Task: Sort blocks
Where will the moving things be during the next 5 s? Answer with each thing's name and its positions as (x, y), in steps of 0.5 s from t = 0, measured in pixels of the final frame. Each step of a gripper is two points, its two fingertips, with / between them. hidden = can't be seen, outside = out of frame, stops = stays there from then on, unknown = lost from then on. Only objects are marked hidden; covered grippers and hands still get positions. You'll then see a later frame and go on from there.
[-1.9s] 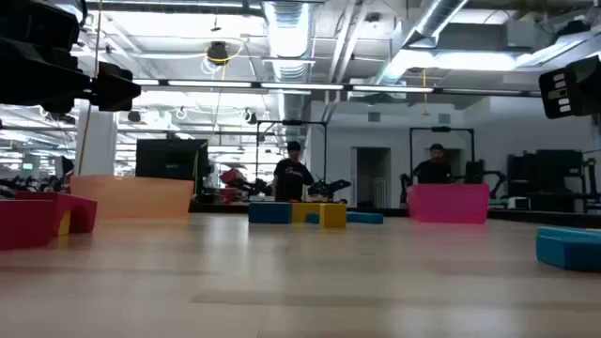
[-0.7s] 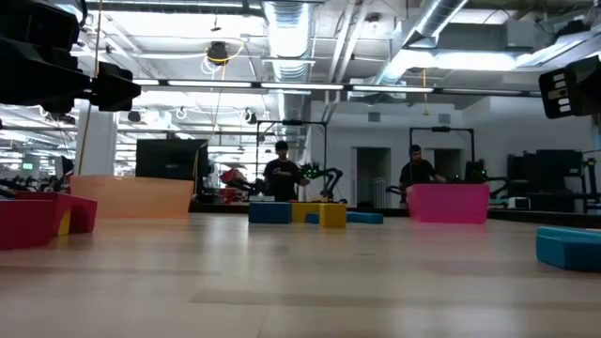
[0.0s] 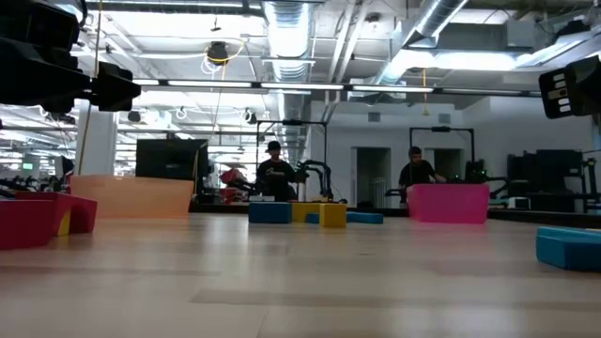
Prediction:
robot's right gripper: outside/(580, 95) outside/(580, 95) outside/(580, 95) outside/(580, 95) outside/(580, 95) outside/(580, 95) outside/(580, 95) outside/(580, 95) outside/(565, 96) outside/(557, 67) outside

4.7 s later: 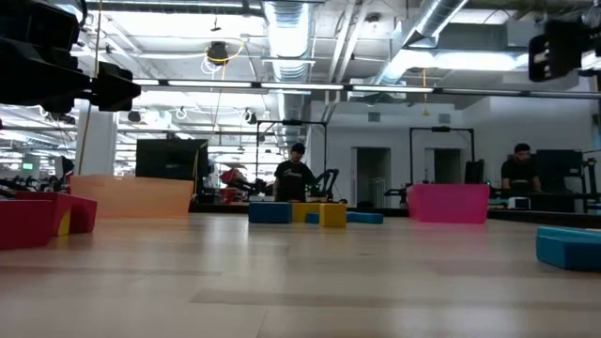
robot's left gripper: (133, 108)/(84, 103) (133, 108)/(84, 103) (133, 108)/(84, 103) (133, 108)/(84, 103) (133, 108)/(84, 103) (131, 70)/(85, 85) outside outside (223, 57)/(205, 46) (85, 122)/(14, 106) (91, 156)/(4, 162)
robot's right gripper: outside/(546, 26) outside outside/(490, 8) outside/(490, 9) outside/(489, 25) (538, 21)/(489, 51) (540, 46)/(491, 71) (541, 54)/(491, 77) (541, 60)/(492, 82) stops

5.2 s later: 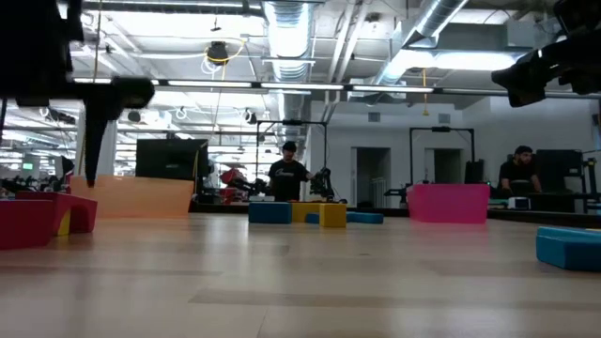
red arch block: (62, 214) (83, 215) (94, 217) (89, 216) (125, 185) (174, 133) (181, 113) (174, 130) (172, 149) (160, 160) hidden
robot's left gripper: (89, 192)/(2, 204) (97, 211)/(52, 216) (118, 209)/(72, 214) (101, 219)/(59, 223) (140, 190)/(112, 195) (203, 127)/(190, 132) (201, 95)/(202, 96) (188, 128)/(191, 129) (182, 144)/(186, 145) (170, 155)/(175, 156) (156, 177)/(162, 178)

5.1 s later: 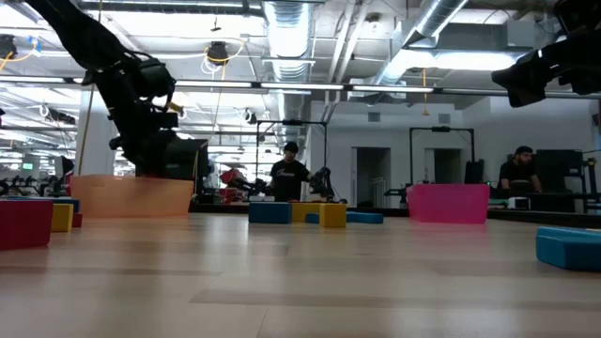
blue rectangular block: (269, 212) (269, 212) (269, 212) (273, 212) (278, 212) (277, 211) (276, 212) (281, 203) (307, 153) (332, 102) (352, 62)
yellow cylinder block: hidden hidden hidden hidden (266, 211) hidden hidden hidden hidden hidden (248, 211)
robot's left gripper: (153, 180)/(160, 181) (172, 151)/(181, 148) (227, 144)/(215, 136) (259, 196)/(247, 193) (278, 195)/(268, 194) (273, 221)/(265, 223) (271, 221)/(264, 224) (282, 212)/(277, 212) (361, 73)/(360, 66) (365, 67)/(365, 59) (366, 68)/(365, 60)
robot's right gripper: (542, 59)/(492, 81) (542, 59)/(492, 81) (537, 47)/(489, 72) (536, 43)/(490, 76) (537, 64)/(492, 94) (537, 63)/(491, 93) (537, 65)/(492, 95) (528, 33)/(484, 70) (466, 1)/(448, 29) (379, 16)/(380, 35) (350, 37)/(357, 51)

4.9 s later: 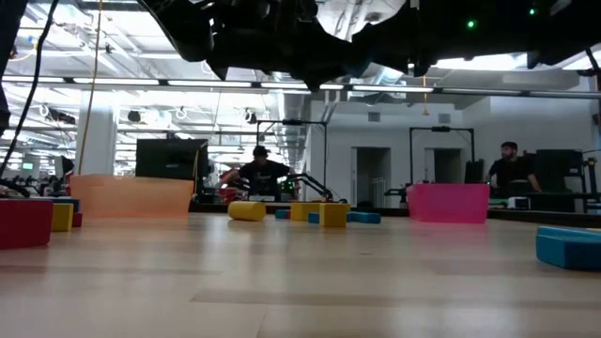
blue rectangular block: (352, 62) (354, 63) (364, 72) (408, 112) hidden hidden hidden hidden hidden hidden hidden
robot's left gripper: (367, 64)/(366, 56) (366, 69)/(365, 62) (363, 78)/(363, 69) (324, 121)/(323, 110) (314, 125)/(298, 106) (298, 98)/(259, 74) (296, 100)/(256, 75) (295, 101)/(256, 74) (290, 107)/(249, 81) (301, 125)/(280, 116) (317, 179)/(318, 177)
robot's right gripper: (350, 41)/(358, 55) (357, 41)/(361, 51) (360, 49)/(362, 54) (405, 106)/(411, 108) (413, 157)/(421, 157) (410, 184)/(419, 183) (410, 182)/(420, 181) (409, 183)/(422, 181) (405, 179)/(419, 178) (392, 146)/(404, 146) (399, 126)/(402, 132)

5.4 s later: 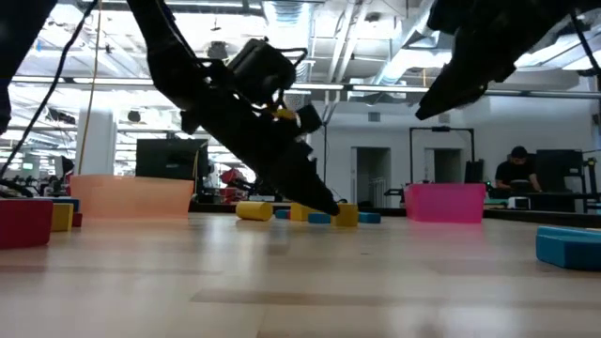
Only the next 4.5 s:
yellow cube block: (344, 215) (346, 215) (349, 217) (350, 208) (354, 164) (358, 136) (360, 133) (362, 130) (363, 130) (372, 103)
robot's left gripper: (328, 211)/(338, 216) (341, 200)/(354, 205) (352, 226)/(365, 232) (354, 235)/(359, 239) (372, 166)/(373, 167) (372, 148)/(374, 147) (383, 133)/(386, 131) (382, 135)/(384, 133) (382, 135)/(384, 132) (384, 123)/(388, 118)
robot's right gripper: (421, 108)/(418, 117) (427, 93)/(422, 105) (432, 88)/(425, 101) (434, 104)/(427, 115) (382, 124)/(382, 130) (372, 100)/(371, 112) (373, 99)/(371, 113) (369, 118)/(368, 126) (367, 116)/(366, 123) (378, 92)/(376, 102)

